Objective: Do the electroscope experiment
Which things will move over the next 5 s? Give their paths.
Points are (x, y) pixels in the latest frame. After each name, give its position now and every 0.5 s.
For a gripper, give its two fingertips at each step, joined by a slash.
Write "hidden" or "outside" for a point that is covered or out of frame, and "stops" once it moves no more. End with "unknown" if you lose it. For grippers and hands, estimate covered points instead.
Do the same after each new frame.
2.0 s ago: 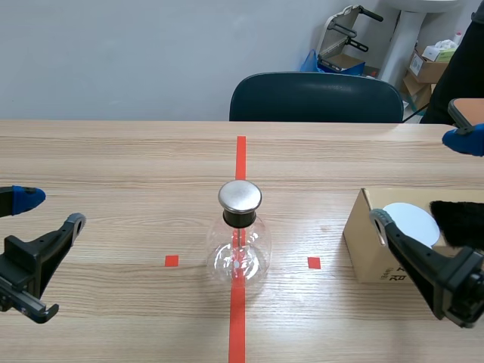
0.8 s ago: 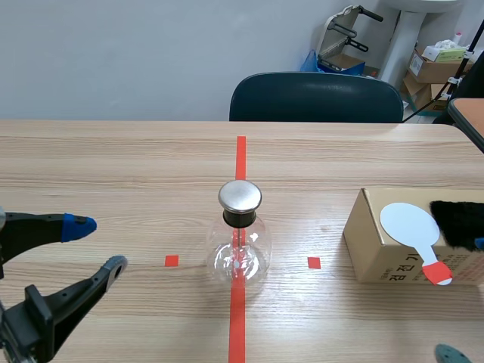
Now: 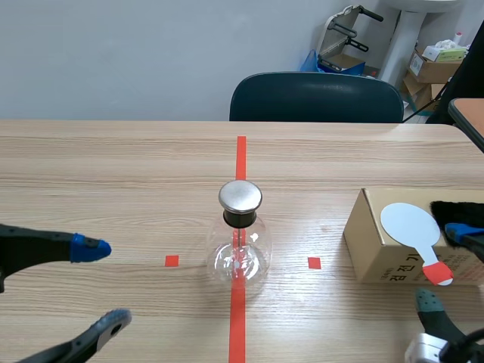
robot's left gripper: (107, 260)/(123, 313) (86, 295)/(97, 359) (84, 285)/(95, 351) stops
robot's right gripper: (419, 296)/(450, 238) (415, 294)/(442, 236) (423, 288)/(444, 243) (432, 268)/(432, 267) stops

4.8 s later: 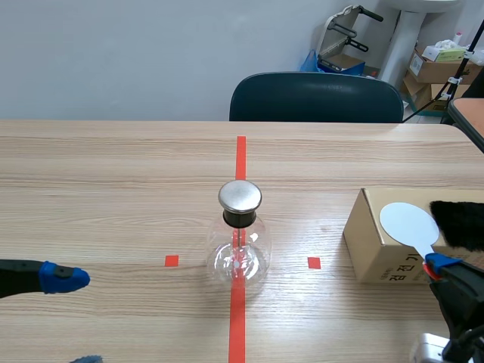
white paddle with red-taped handle: (415, 238) (417, 232) (410, 210) (382, 166) (348, 148) (340, 161) (335, 170) stops
robot's left gripper: (84, 285)/(95, 351) (84, 285)/(95, 351) (87, 281)/(99, 338) (127, 234)/(129, 236) (141, 262)/(141, 262) (174, 277)/(174, 277) (170, 272)/(170, 272) stops
robot's right gripper: (431, 268)/(432, 267) (432, 268)/(433, 267) (443, 214)/(444, 213) (382, 194)/(383, 193) (347, 178)/(348, 177) (336, 196)/(336, 195) stops

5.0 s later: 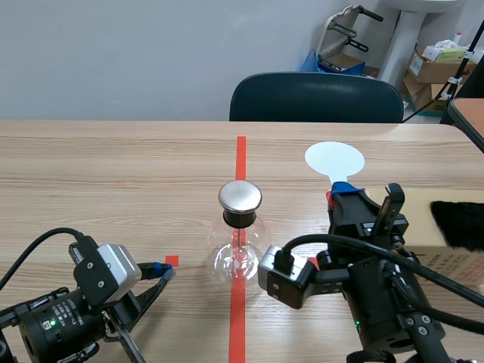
white paddle with red-taped handle: (336, 170) (336, 170) (332, 168) (328, 167) (317, 168) (303, 171) (290, 173) (339, 170) (314, 176) (254, 192) (244, 196)
robot's right gripper: (337, 196)/(337, 195) (337, 196)/(337, 195) (337, 196)/(337, 195) (336, 196)/(336, 195) (270, 212)/(270, 211) (250, 223)/(250, 222) (279, 207)/(280, 206) (356, 193)/(356, 192) (322, 200)/(322, 199) (262, 221)/(262, 220) (259, 223)/(259, 222)

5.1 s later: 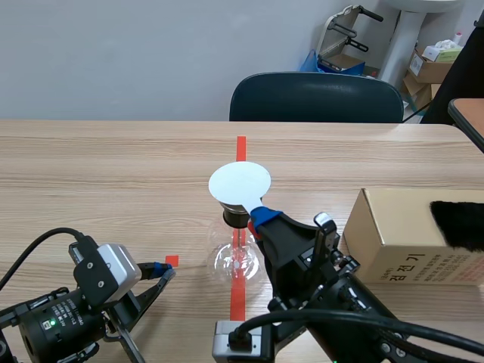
white paddle with red-taped handle: (244, 196) (307, 173) (339, 169) (339, 169) (337, 169) (334, 169) (353, 162) (420, 205) (449, 224) (478, 243) (482, 246)
robot's left gripper: (172, 271)/(172, 271) (172, 271)/(172, 271) (172, 271)/(172, 271) (172, 271)/(172, 271) (172, 271)/(172, 271) (172, 271)/(172, 271) (171, 273)/(179, 284) (154, 319)/outside (140, 327)/outside (123, 311)/outside (119, 305)/outside
robot's right gripper: (259, 223)/(259, 222) (313, 201)/(313, 200) (340, 196)/(340, 195) (340, 196)/(340, 195) (339, 196)/(339, 195) (335, 196)/(336, 195) (353, 190)/(353, 189) (452, 226)/(453, 225) outside outside outside

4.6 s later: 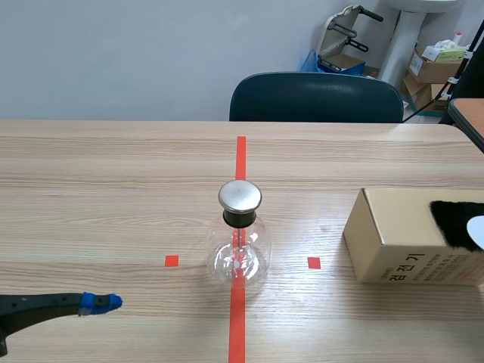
robot's left gripper: (119, 309)/outside (119, 306)/outside (120, 298)/(142, 360) (120, 298)/(142, 360) (120, 298)/(142, 360) (121, 301)/(142, 361) (121, 302)/outside (115, 288)/(138, 344) (110, 280)/(135, 332) (107, 276)/(133, 324) (109, 277)/(134, 326)
robot's right gripper: outside outside outside (479, 292)/(480, 291) (473, 292)/(473, 291) outside outside outside outside outside outside

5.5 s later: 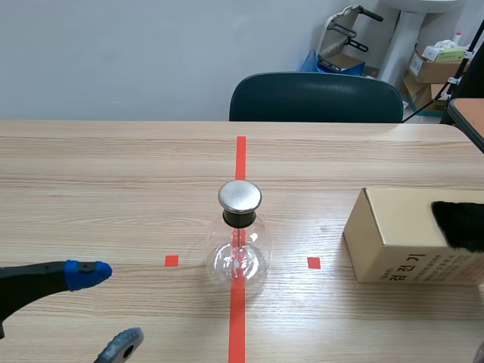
white paddle with red-taped handle: hidden hidden hidden (482, 250) (470, 255) (477, 255) (482, 254) hidden hidden (469, 111) (412, 106)
robot's left gripper: (109, 277)/(134, 326) (109, 283)/(132, 335) (111, 286)/(133, 339) (111, 286)/(133, 339) (111, 286)/(133, 339) (111, 286)/(133, 339) (115, 280)/(136, 328) (117, 253)/(129, 272) (131, 257)/(137, 264) (159, 268)/(159, 268) (169, 263)/(169, 263)
robot's right gripper: outside outside outside outside outside outside outside outside outside (460, 134)/(461, 133) (396, 140)/(396, 138)

